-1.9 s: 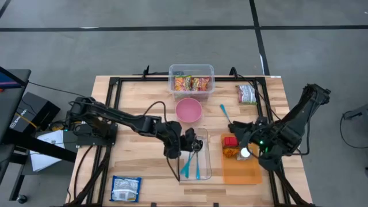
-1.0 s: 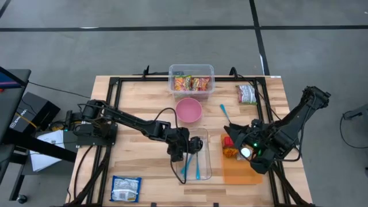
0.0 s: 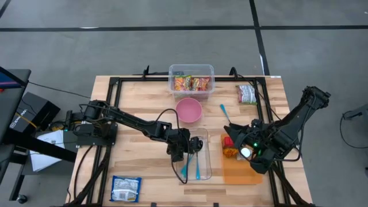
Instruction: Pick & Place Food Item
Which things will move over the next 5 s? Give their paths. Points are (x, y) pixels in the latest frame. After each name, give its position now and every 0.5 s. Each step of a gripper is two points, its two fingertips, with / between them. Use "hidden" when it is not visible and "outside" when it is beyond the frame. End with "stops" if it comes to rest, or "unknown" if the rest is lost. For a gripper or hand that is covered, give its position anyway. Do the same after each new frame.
robot's left gripper: (193, 154)/(192, 154) (195, 152)/(192, 153) (204, 137)/(202, 140) (186, 102)/(187, 108) (180, 97)/(181, 103) (177, 86)/(179, 92) (177, 87)/(179, 92) (178, 90)/(180, 95) (178, 86)/(180, 91) stops
robot's right gripper: (225, 126)/(230, 124) (225, 126)/(230, 124) (225, 126)/(230, 124) (222, 122)/(228, 120) (220, 118)/(228, 115) (228, 112)/(237, 110) (229, 113)/(237, 109) (230, 121)/(237, 116) (228, 125)/(236, 122) (228, 126)/(235, 124) (231, 125)/(233, 124)

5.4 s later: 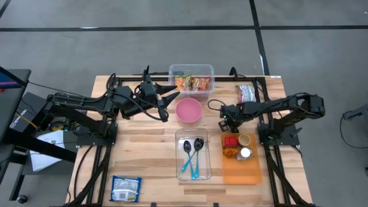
spoon with blue handle: (230, 119) (228, 113) (225, 99) (223, 91) (220, 89) (214, 94) (206, 97) (206, 97) (206, 97) (209, 102) (210, 99)
robot's left gripper: (178, 87)/(180, 92) (178, 87)/(180, 92) (183, 91)/(185, 95) (199, 104)/(205, 114) (205, 108)/(206, 102) (206, 108)/(205, 103) (205, 108)/(204, 103) (204, 106)/(203, 101) (204, 105)/(204, 102) (203, 100)/(203, 100) (202, 93)/(202, 93)
robot's right gripper: (230, 125)/(230, 125) (228, 118)/(229, 118) (224, 104)/(224, 104) (219, 96)/(219, 95) (219, 91)/(219, 91) (211, 97)/(211, 97) (204, 98)/(204, 98) (205, 98)/(205, 98) (204, 99)/(204, 99) (204, 100)/(205, 98) (203, 103)/(207, 95)

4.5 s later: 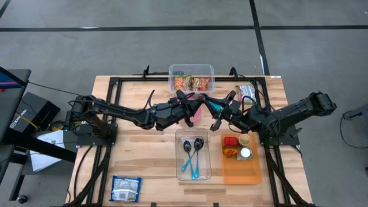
spoon with blue handle: (209, 102) (210, 99) (202, 111) (193, 122) (186, 135) (189, 157) stops
robot's left gripper: (203, 100)/(203, 100) (202, 93)/(202, 93) (200, 83)/(200, 83) (190, 85)/(190, 85) (191, 119)/(191, 119) (198, 139)/(198, 139) (195, 140)/(195, 140) (196, 140)/(196, 140) (196, 143)/(196, 143) stops
robot's right gripper: (204, 100)/(205, 98) (203, 103)/(207, 95) (202, 111)/(207, 103) (211, 118)/(216, 110) (222, 108)/(226, 101) (225, 103)/(229, 97) stops

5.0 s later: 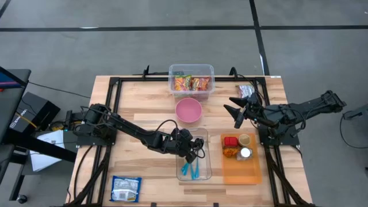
robot's left gripper: (195, 143)/(195, 143) (195, 142)/(196, 144) (199, 138)/(201, 141) (193, 111)/(195, 113) (181, 93)/(183, 96) (177, 99)/(179, 102) (177, 97)/(179, 99) (177, 99)/(179, 102) stops
robot's right gripper: (224, 105)/(229, 99) (224, 107)/(229, 100) (224, 107)/(229, 100) (225, 105)/(229, 99) (227, 112)/(232, 107) (242, 110)/(248, 106) (243, 106)/(248, 101) (242, 105)/(246, 100) (241, 103)/(244, 99) (245, 101)/(245, 101) (243, 103)/(243, 103)

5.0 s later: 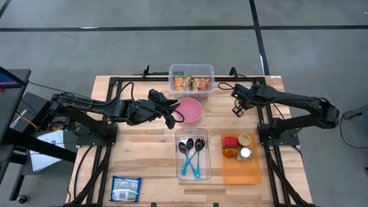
colorful snack packet: hidden (247, 95) (247, 95) (247, 95) (246, 97) (244, 100) (243, 102) (243, 103) (240, 103) (224, 112) (214, 117)
robot's left gripper: (178, 101)/(180, 103) (178, 101)/(180, 103) (179, 101)/(181, 104) (179, 101)/(181, 104) (179, 101)/(181, 103) (180, 102)/(182, 104) (186, 106)/(188, 108) stops
robot's right gripper: (243, 103)/(243, 103) (239, 107)/(242, 103) (239, 106)/(242, 101) (243, 104)/(244, 102) (240, 107)/(240, 107) (234, 111)/(234, 111) (233, 115)/(237, 110) (232, 111)/(235, 108) (235, 108)/(236, 108) (227, 110)/(227, 110) (217, 115)/(217, 115)

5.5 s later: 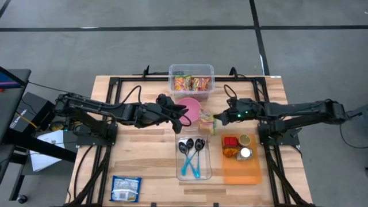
colorful snack packet: (208, 122) (214, 121) (217, 115) (219, 115) (220, 115) (219, 115) (217, 114) (217, 116) stops
robot's left gripper: (187, 106)/(188, 108) (187, 105)/(188, 108) (187, 105)/(188, 108) (187, 106)/(188, 109) (187, 106)/(188, 109) (186, 112)/(188, 115) stops
robot's right gripper: (214, 116)/(214, 116) (225, 117)/(225, 117) (229, 109)/(231, 108) (226, 110)/(229, 109) (220, 113)/(223, 112) (220, 117)/(223, 116) (220, 116)/(220, 116) (221, 116)/(221, 116) (220, 113)/(220, 113) (215, 116)/(218, 115) (214, 120)/(219, 117)

